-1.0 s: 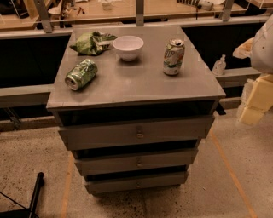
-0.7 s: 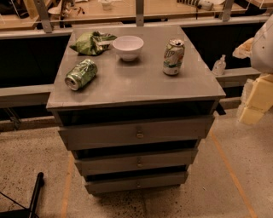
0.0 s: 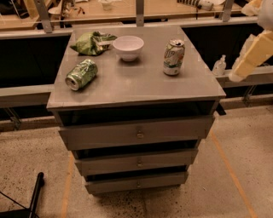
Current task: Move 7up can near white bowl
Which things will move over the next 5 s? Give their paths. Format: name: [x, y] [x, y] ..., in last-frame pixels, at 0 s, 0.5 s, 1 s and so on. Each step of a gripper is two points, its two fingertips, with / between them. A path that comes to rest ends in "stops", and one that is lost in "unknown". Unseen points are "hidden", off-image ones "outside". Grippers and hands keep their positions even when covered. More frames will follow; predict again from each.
white and green 7up can: [174, 57] [174, 57] [174, 57] [174, 57] [174, 57] [174, 57] [174, 57] [173, 57] [173, 57] [171, 51] [165, 40]
robot gripper with yellow fingers: [233, 79]/[235, 68] [210, 53]/[213, 44] [192, 45]/[196, 36] [184, 48]/[189, 38] [168, 52]/[178, 41] [157, 53]/[170, 42] [156, 56]/[169, 43] [159, 57]/[170, 46] [165, 54]/[168, 47] [164, 47]/[167, 41] [158, 37]/[162, 31]

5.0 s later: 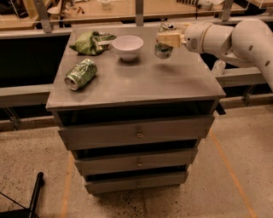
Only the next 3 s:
white and green 7up can: [165, 40] [153, 39] [149, 45] [148, 49] stops
robot gripper with yellow fingers: [158, 37]/[162, 31] [145, 36]/[149, 29] [141, 42]/[145, 35] [140, 47]/[144, 39] [138, 49]/[144, 38] [137, 50]/[146, 37] [140, 49]/[151, 37]

